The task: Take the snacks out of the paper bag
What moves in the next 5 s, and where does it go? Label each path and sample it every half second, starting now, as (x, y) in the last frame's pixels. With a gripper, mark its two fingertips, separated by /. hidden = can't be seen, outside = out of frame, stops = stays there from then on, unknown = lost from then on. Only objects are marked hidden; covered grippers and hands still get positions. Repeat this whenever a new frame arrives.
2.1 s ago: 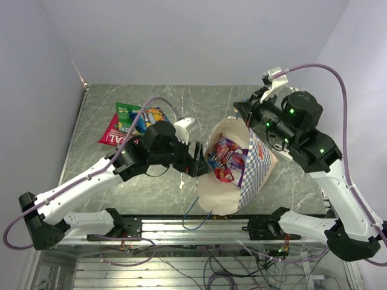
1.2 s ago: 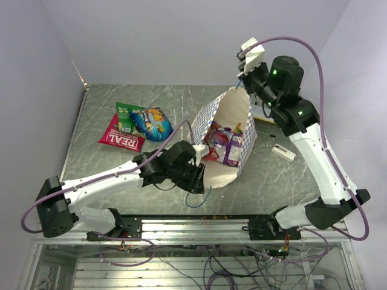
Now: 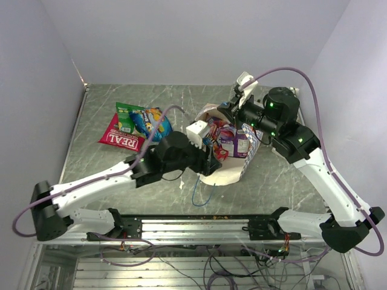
purple and white snack packet: (235, 141) (234, 141) (234, 141) (234, 141) (233, 142) (231, 141) (222, 135) (192, 112) (149, 87) (142, 105) (134, 114)
small blue M&M's packet: (209, 144) hidden hidden hidden hidden hidden (210, 153) stops
small red candy wrapper: (220, 154) hidden (218, 156) (218, 155) (216, 156) (219, 158) (227, 159) stops
robot's left gripper: (209, 157)/(221, 164) (218, 150)/(229, 157) (217, 130)/(232, 141) (227, 129)/(237, 144) (231, 136)/(232, 139) (225, 139)/(225, 139) (216, 134)/(216, 134) (180, 108)/(180, 108) (130, 85)/(130, 85) (129, 109)/(129, 109) (123, 118)/(123, 118)
robot's right gripper: (218, 107)/(218, 107) (221, 103)/(221, 103) (220, 101)/(220, 101) (220, 103)/(220, 103) (221, 103)/(221, 103) (225, 100)/(225, 99) (232, 99)/(232, 99) (232, 98)/(232, 97) (229, 97)/(230, 97) stops

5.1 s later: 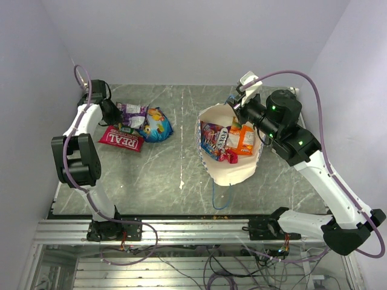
blue checkered paper bag: (231, 143) (230, 145) (230, 146) (230, 147) (229, 147) (228, 148) (227, 148) (227, 148) (227, 147) (228, 149) (231, 152)
orange snack packet: (240, 139) (240, 139) (240, 139) (240, 139) (240, 139) (239, 140) (238, 141) (238, 143) (238, 145) (238, 148) (238, 152)
purple Fox's berries candy packet: (215, 140) (215, 140) (215, 140) (215, 140) (215, 140) (215, 140) (215, 140) hidden hidden (219, 151) (220, 155)
small blue M&M's packet: (210, 150) (210, 150) (210, 150) hidden hidden hidden hidden hidden hidden hidden (215, 169)
small red candy wrapper: (228, 156) (228, 157) (228, 157) (228, 157) (228, 157) hidden (227, 160) (227, 161) (227, 163) (225, 165) (228, 171)
robot's left gripper: (122, 122)/(122, 122) (113, 127)/(122, 119) (145, 130)/(158, 121) (186, 146)/(199, 146) (225, 154)/(243, 165) (232, 149)/(245, 158) (228, 141)/(238, 148) (233, 128)/(248, 135) (229, 130)/(245, 137) (234, 136)/(237, 137) (236, 141)/(236, 141)
robot's right gripper: (227, 100)/(228, 99) (228, 99)/(229, 99) (229, 103)/(229, 102) (227, 102)/(227, 102) (226, 98)/(227, 97) (226, 95)/(226, 95) (223, 94)/(224, 94) (224, 93)/(224, 93) (224, 95)/(224, 95) (225, 97)/(225, 96) (236, 94)/(236, 94)

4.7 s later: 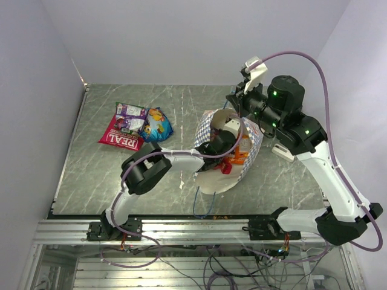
blue checkered paper bag: (228, 149) (233, 154) (234, 152) (235, 151) (235, 150) (235, 151) (235, 152) (235, 152) (234, 154) stops
orange snack packet: (238, 149) (238, 153) (233, 157) (212, 133) (144, 102) (138, 106) (135, 112) (132, 115) stops
small red candy wrapper: (224, 167) (230, 174) (232, 173) stops
robot's left gripper: (234, 139)/(235, 140) (236, 141)/(237, 141) (233, 142)/(234, 142) (206, 117)/(206, 117) (125, 85)/(126, 85) (117, 102)/(118, 102) (121, 107)/(122, 107) (114, 111)/(130, 100) (175, 133)/(192, 131) (195, 153)/(210, 158) (229, 170)/(232, 171)
robot's right gripper: (227, 95)/(228, 95) (239, 96)/(239, 96) (240, 96)/(240, 96) (241, 99)/(241, 99) (242, 100)/(242, 100) (241, 101)/(241, 101) (242, 102)/(242, 102) (240, 103)/(241, 103) (238, 107)/(238, 107) (230, 119)/(230, 119) (233, 118)/(234, 117)

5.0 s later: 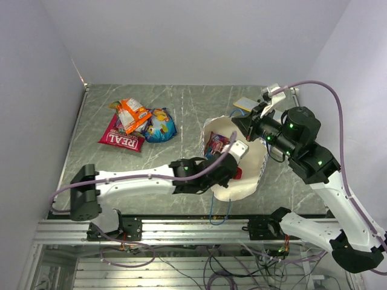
blue checkered paper bag: (234, 156) (234, 159) (233, 160) (232, 158) (231, 155) (229, 156) (234, 161) (234, 154) (233, 150) (233, 146) (233, 144)
purple Fox's berries candy packet: (222, 151) (223, 152) (224, 153) (223, 151) (223, 151) (220, 151) (224, 158) (222, 152) (189, 103) (145, 96) (121, 99)
small blue M&M's packet: (215, 163) (215, 163) hidden hidden hidden (216, 167) (219, 171) (225, 167) (225, 164) stops
small red candy wrapper: (233, 172) hidden (236, 173) (234, 171) (234, 170) (230, 172) (241, 170) (242, 168) stops
robot's left gripper: (229, 170)/(231, 172) (232, 169)/(235, 172) (232, 153)/(236, 156) (228, 143)/(240, 151) (224, 141)/(232, 147) (224, 144)/(224, 144) (231, 154)/(231, 154) (227, 148)/(227, 148) (199, 96)/(199, 96) (136, 81)/(136, 81) (128, 93)/(128, 93)
robot's right gripper: (233, 118)/(233, 117) (238, 115)/(238, 115) (239, 113)/(239, 113) (238, 114)/(239, 114) (239, 116)/(240, 115) (242, 112)/(242, 112) (243, 104)/(243, 104) (240, 103)/(241, 103) (240, 105)/(240, 105) (238, 105)/(238, 105) (237, 103)/(237, 103)

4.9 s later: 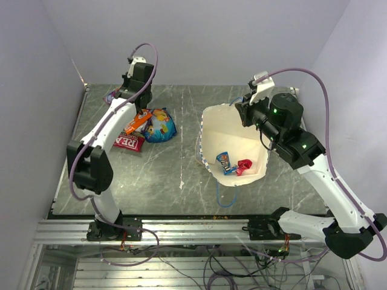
blue checkered paper bag: (233, 144) (233, 144) (233, 144) (233, 145) (233, 148) (232, 147) (217, 138) (208, 137) stops
purple Fox's berries candy packet: (120, 98) (126, 102) (129, 105) stops
small blue M&M's packet: (225, 163) (225, 163) (225, 163) (225, 163) (225, 164) (225, 157) (217, 141) (210, 136) (208, 137) stops
small red candy wrapper: (243, 167) (243, 167) (243, 167) (243, 167) (243, 168) (242, 164) (231, 150) (223, 144) stops
robot's left gripper: (126, 93)/(126, 93) (137, 96)/(137, 96) (137, 102)/(142, 102) (133, 99)/(153, 100) (157, 110)/(178, 110) (173, 119)/(193, 121) (173, 121)/(193, 124) (176, 144)/(193, 149) (205, 166)/(210, 169) (209, 159)/(212, 161) (204, 141)/(215, 146)
robot's right gripper: (236, 103)/(237, 103) (236, 102)/(237, 102) (239, 101)/(239, 101) (234, 103)/(234, 102) (236, 102)/(236, 102) (237, 92)/(238, 91) (230, 79)/(230, 79) (203, 122)/(203, 122) (209, 111)/(210, 111) (210, 107)/(211, 107) (212, 109)/(212, 109)

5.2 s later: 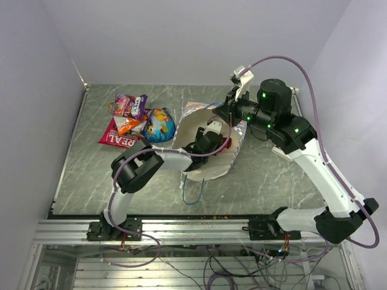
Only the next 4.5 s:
blue checkered paper bag: (209, 140) (211, 141) (213, 144) (213, 142) (215, 146) (216, 149) stops
small blue M&M's packet: hidden (209, 138) (210, 147) (195, 141) hidden (126, 91) (127, 92) hidden (136, 97) (136, 97)
robot's left gripper: (204, 139)/(215, 143) (208, 143)/(212, 144) (210, 150)/(212, 151) (197, 163)/(199, 165) (152, 101)/(156, 101) (131, 97)/(134, 97) (128, 100)/(130, 101) (120, 101)/(138, 104) (126, 109)/(145, 108) (172, 130)/(190, 132)
robot's right gripper: (213, 110)/(214, 109) (214, 110)/(215, 109) (221, 111)/(221, 111) (224, 115)/(224, 114) (229, 115)/(230, 115) (230, 111)/(231, 110) (231, 110)/(231, 110) (229, 110)/(229, 109) (227, 110)/(228, 109) (223, 109)/(223, 109)

